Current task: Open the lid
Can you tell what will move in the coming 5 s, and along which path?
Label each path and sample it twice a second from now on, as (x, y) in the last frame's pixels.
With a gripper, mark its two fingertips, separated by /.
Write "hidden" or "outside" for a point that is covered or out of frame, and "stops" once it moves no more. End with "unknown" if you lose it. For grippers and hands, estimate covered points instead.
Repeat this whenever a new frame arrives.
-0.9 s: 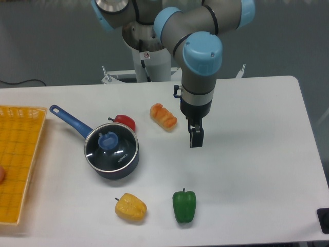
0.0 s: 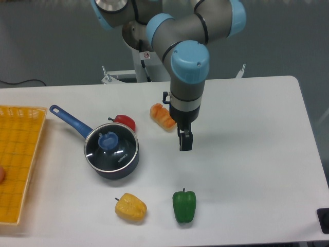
gripper: (184, 148)/(179, 122) (166, 153)/(159, 127) (154, 154)/(141, 131) (128, 160)/(118, 135) (117, 159)/(112, 133) (115, 154)/(110, 129) (112, 154)/(107, 129) (112, 154)/(107, 131) (112, 154)/(108, 132) (112, 153)/(108, 135) (112, 152)/(109, 136)

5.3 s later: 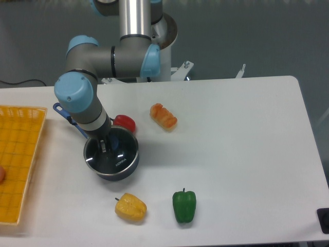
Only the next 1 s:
glass lid with blue knob: (111, 150) (113, 153) (120, 155)
gripper: (112, 152)/(109, 136) (112, 154)/(109, 138) (121, 155)/(117, 140)

